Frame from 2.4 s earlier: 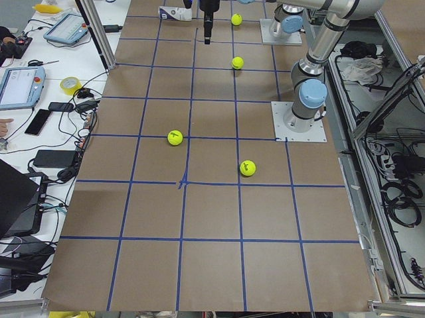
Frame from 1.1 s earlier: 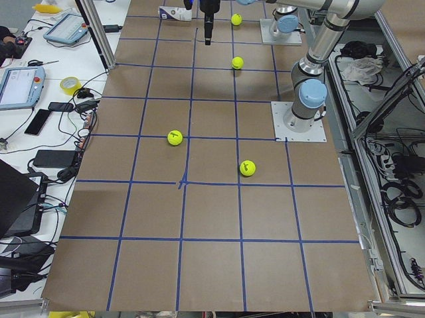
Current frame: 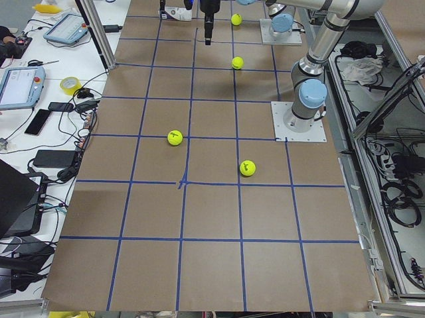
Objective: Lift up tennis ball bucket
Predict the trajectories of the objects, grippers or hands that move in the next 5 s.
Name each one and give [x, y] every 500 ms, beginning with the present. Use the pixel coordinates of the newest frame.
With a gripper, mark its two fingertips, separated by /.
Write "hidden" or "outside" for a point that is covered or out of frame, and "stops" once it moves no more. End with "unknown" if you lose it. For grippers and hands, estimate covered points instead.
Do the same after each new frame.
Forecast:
white tennis ball can: [175, 14] [175, 14] [175, 14] [174, 14] [173, 14] [171, 18] [171, 25] [176, 41] [182, 58] [186, 69] [186, 73]
robot's right gripper: [163, 16]/[164, 7] [164, 20]/[164, 12] [165, 21]/[165, 13] [165, 20]/[165, 14] [162, 22]/[161, 16] [160, 29]/[156, 22] [164, 38]/[156, 32] [172, 53]/[162, 49] [183, 73]/[172, 72] [192, 83]/[181, 83] [195, 84]/[179, 82]

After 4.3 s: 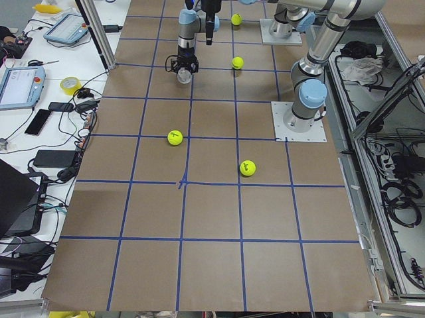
white tennis ball can: [185, 68] [186, 72] [185, 74] [181, 74] [172, 74] [160, 74] [159, 74] [158, 74] [157, 73] [157, 73] hidden
robot's left gripper: [209, 46]/[209, 34] [209, 46]/[209, 34] [209, 46]/[209, 34] [203, 49]/[204, 36] [187, 63]/[188, 48] [172, 77]/[172, 60] [153, 87]/[152, 69] [144, 85]/[142, 68] [151, 86]/[147, 70] [153, 85]/[149, 72] [153, 80]/[151, 73]
robot's right gripper: [190, 81]/[179, 80] [194, 84]/[180, 83] [193, 83]/[177, 80] [187, 75]/[172, 71] [180, 55]/[167, 48] [177, 33]/[168, 25] [174, 16]/[168, 7] [181, 4]/outside outside outside outside

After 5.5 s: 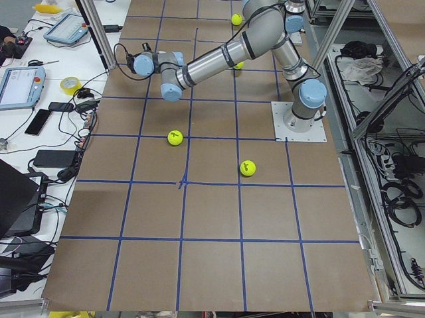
white tennis ball can: hidden [157, 54] [158, 58] [160, 63] [162, 68] stops
robot's left gripper: [152, 53]/[152, 53] [153, 44]/[153, 44] [158, 50]/[158, 50] [161, 54]/[161, 54] [164, 51]/[165, 47] [171, 36]/[174, 25] [206, 34]/[208, 23] [215, 43]/[216, 31] [215, 46]/[216, 34] [213, 48]/[214, 35] [211, 48]/[212, 35]

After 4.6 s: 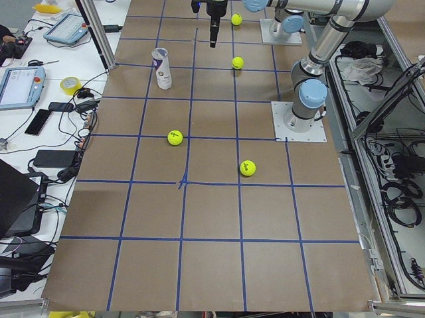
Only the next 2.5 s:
robot's left gripper: [212, 48]/[214, 35] [209, 47]/[210, 34] [196, 42]/[197, 29] [200, 43]/[201, 30] stops

